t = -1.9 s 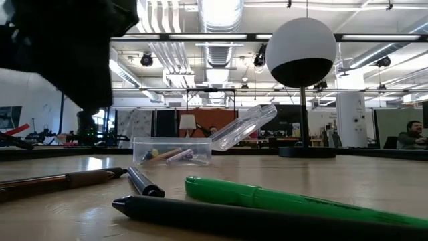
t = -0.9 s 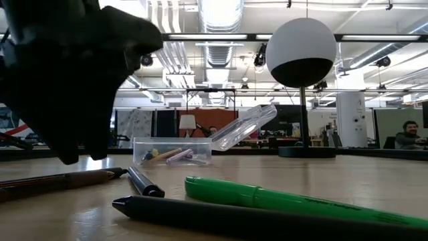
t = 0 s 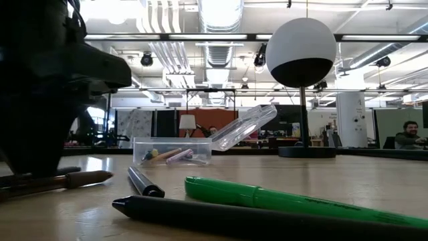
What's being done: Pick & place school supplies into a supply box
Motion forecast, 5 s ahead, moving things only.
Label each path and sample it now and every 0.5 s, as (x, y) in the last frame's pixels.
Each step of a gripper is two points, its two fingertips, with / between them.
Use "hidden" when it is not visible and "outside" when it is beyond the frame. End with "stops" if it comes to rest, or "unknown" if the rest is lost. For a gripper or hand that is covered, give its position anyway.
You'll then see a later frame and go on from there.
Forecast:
black pen: (32, 177) (44, 164) (112, 142) (168, 129) (171, 152) stops
brown pen: (53, 184) (53, 184) (53, 184) (53, 184) (53, 184) (53, 184) (53, 184) (53, 184) (65, 184) (96, 175) (130, 165)
black pen: (145, 183) (145, 183) (145, 183) (145, 183) (145, 183) (145, 183) (145, 183) (145, 183) (150, 184) (159, 184) (167, 183)
robot's left gripper: (17, 182)/(31, 184) (40, 163)/(42, 163) (177, 75)/(178, 74) (170, 125)/(171, 124) (175, 100)/(190, 92) (82, 48)/(100, 21) (3, 112)/(30, 107) (12, 175)/(41, 174) (8, 208)/(10, 209) (164, 68)/(165, 68) (174, 108)/(177, 107)
robot's right gripper: outside outside (367, 65)/(388, 71) (367, 66)/(389, 71) (371, 66)/(388, 71) (353, 59)/(362, 75) (360, 61)/(367, 76) (362, 59)/(369, 75) (357, 56)/(365, 72) outside outside

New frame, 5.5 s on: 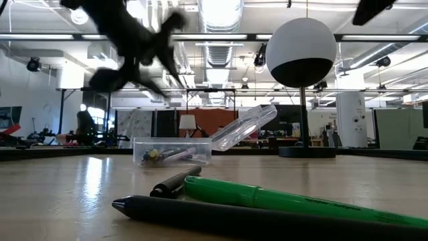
green highlighter: (305, 204) (310, 203) (316, 201) (325, 199) (162, 177) (114, 170) (114, 170) (114, 170) (70, 170) (155, 72) (162, 133)
black pen: (176, 183) (176, 183) (176, 183) (176, 183) (156, 182) (150, 182) stops
robot's left gripper: (170, 100)/(181, 91) outside outside outside outside (63, 105)/(70, 92) (110, 127)/(128, 115) (105, 165)/(115, 169) (57, 174)/(57, 174) (166, 73)/(167, 71) (158, 121)/(168, 113)
robot's right gripper: outside/(356, 22) (303, 48)/(320, 96) (241, 225)/(274, 209) (258, 185)/(263, 184) (169, 70)/(169, 70) (245, 87)/(245, 87) (327, 85)/(321, 88) (339, 91)/(339, 93) (337, 91)/(340, 92) (313, 70)/(334, 74) (315, 53)/(330, 61)

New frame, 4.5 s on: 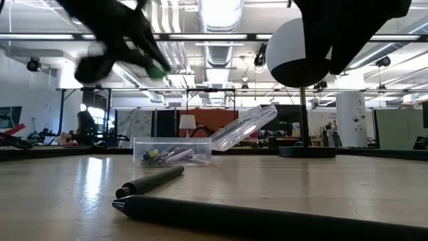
green highlighter: (155, 72) (162, 133) (165, 152) stops
black pen: (274, 222) (274, 222) (274, 222) (274, 222) (278, 218) (285, 199) (230, 168) (187, 143) stops
black pen: (150, 182) (150, 182) (150, 182) (150, 182) (150, 182) (150, 182) (150, 182) (150, 182) (150, 182) (141, 178) (123, 177)
robot's left gripper: (166, 73)/(167, 71) (158, 121)/(168, 113) (140, 39)/(147, 14) (67, 40)/(64, 4) (48, 35)/outside (43, 39)/outside (50, 39)/(46, 1) (68, 59)/(71, 25) (133, 137)/(153, 130) (158, 185)/(184, 182) (187, 97)/(194, 93)
robot's right gripper: (313, 70)/(334, 74) (315, 53)/(330, 61) outside/(304, 44) (306, 59)/(306, 109) outside/(287, 214) (275, 182)/(276, 181) (181, 90)/(184, 92) (191, 86)/(204, 90) (335, 65)/(348, 65) (391, 76)/(400, 74) (402, 85)/(409, 85)

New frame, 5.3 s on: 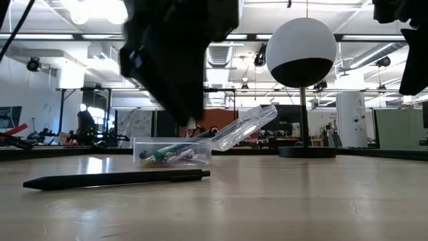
black pen: (117, 179) (117, 179) (182, 91) (179, 148) (175, 153) (175, 153) (175, 153) (175, 153) (175, 153) (175, 153) (179, 154)
robot's left gripper: (181, 124)/(193, 118) (127, 190)/(128, 196) (189, 107)/(190, 107) (188, 110)/(196, 106) (156, 91)/(169, 83) (124, 109)/(135, 97) (111, 124)/(123, 113) (114, 120)/(125, 109) (116, 119)/(127, 107) stops
robot's right gripper: (405, 94)/(412, 94) (406, 99)/(415, 100) (405, 99)/(418, 100) (398, 90)/(412, 94) (253, 46)/(263, 64) (204, 99)/(210, 103) (192, 128)/(195, 129) (188, 122)/(190, 123) (193, 138)/(196, 139) (176, 135)/(179, 135) (182, 150)/(184, 150)

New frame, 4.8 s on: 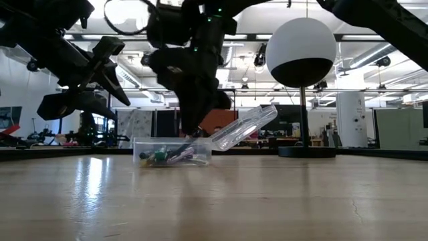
black pen: (171, 153) (182, 157) (183, 157) (183, 157) (183, 157) (183, 157) (181, 157) (176, 157) (174, 157) (172, 158) (189, 158)
brown pen: (164, 155) (175, 157) (177, 157) (177, 157) (177, 157) (177, 157) (174, 157) (169, 157) (167, 158) (166, 158) (182, 159)
green highlighter: (162, 155) (171, 155) (172, 154) (172, 154) (172, 154) (172, 154) (170, 154) (166, 154) (165, 155) (166, 156) (182, 156)
black pen: (183, 145) (190, 150) (191, 150) (191, 151) (191, 151) (191, 151) (189, 151) (185, 152) (186, 152) (189, 153) (206, 154)
black pen: (175, 153) (182, 155) (184, 155) (184, 155) (184, 155) (184, 155) (182, 155) (178, 155) (176, 156) (176, 156) (193, 156)
clear plastic box with hinged lid: (201, 141) (212, 141) (213, 141) (213, 141) (213, 141) (213, 141) (207, 138) (195, 133) (186, 137) (177, 146) (191, 148)
robot's left gripper: (117, 117)/(128, 106) (117, 118)/(128, 106) (117, 118)/(128, 106) (117, 118)/(128, 107) (113, 132)/(125, 121) (111, 140)/(123, 130) (117, 160)/(131, 152) (125, 160)/(138, 152) (136, 155)/(148, 145) (130, 122)/(138, 112) (137, 156)/(147, 147)
robot's right gripper: (185, 134)/(187, 135) (181, 141)/(183, 142) (193, 146)/(195, 145) (198, 107)/(200, 107) (275, 69)/(278, 69) (299, 131)/(302, 132) (289, 152)/(291, 154) (225, 120)/(227, 122) (177, 107)/(179, 110) (156, 145)/(159, 147) (163, 150)/(166, 152)

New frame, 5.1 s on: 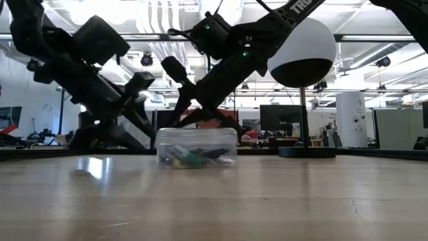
black pen: (195, 158) (205, 157) (209, 157) stops
brown pen: (189, 159) (200, 158) (205, 158) stops
green highlighter: (188, 156) (200, 155) (205, 155) stops
black pen: (212, 154) (222, 154) (226, 154) stops
black pen: (199, 156) (209, 155) (213, 155) stops
clear plastic box with hinged lid: (197, 148) (207, 147) (213, 147) stops
robot's left gripper: (133, 174)/(144, 166) (130, 153)/(140, 145) (143, 38)/(144, 24) (128, 23)/(122, 7) (121, 42)/(115, 28) (114, 37)/(107, 23) (119, 43)/(115, 30) (128, 80)/(126, 70) (125, 118)/(125, 109) (112, 152)/(113, 147) (104, 167)/(105, 163)
robot's right gripper: (166, 151)/(169, 153) (176, 126)/(179, 128) (228, 18)/(229, 21) (282, 1)/(282, 5) (327, 50)/(326, 53) (337, 64)/(336, 67) (338, 53)/(336, 56) stops

